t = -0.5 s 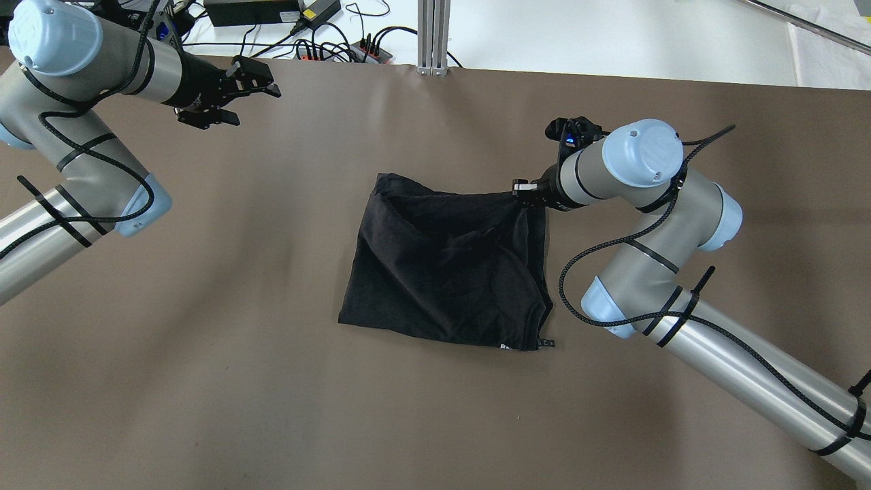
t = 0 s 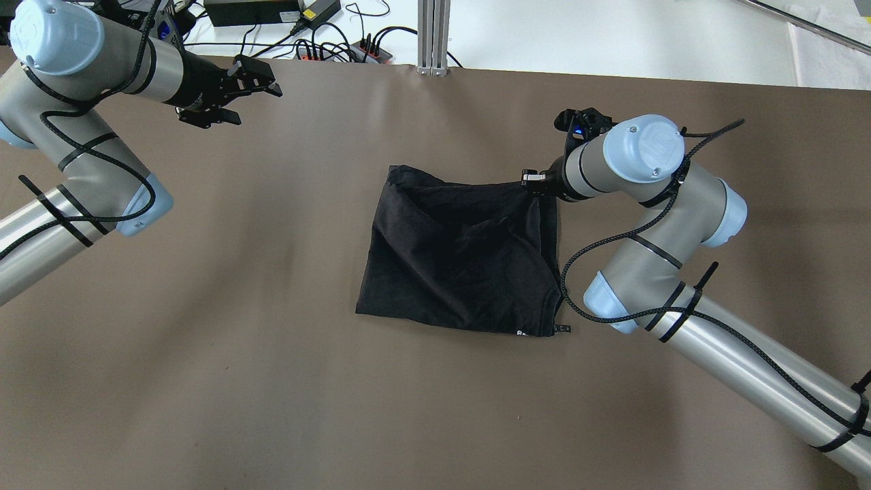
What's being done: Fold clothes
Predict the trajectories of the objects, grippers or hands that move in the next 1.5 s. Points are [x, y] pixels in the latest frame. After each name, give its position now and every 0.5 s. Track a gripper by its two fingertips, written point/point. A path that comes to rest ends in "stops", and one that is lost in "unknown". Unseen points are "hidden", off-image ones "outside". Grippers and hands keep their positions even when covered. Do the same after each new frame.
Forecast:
robot's left gripper: [243, 118]/[280, 92] [250, 112]/[288, 86] [252, 108]/[290, 81] [196, 79]/[239, 63]
robot's right gripper: [536, 191]/[537, 191] [547, 177]/[553, 178] [552, 153]/[592, 158] [587, 153]/[633, 153]

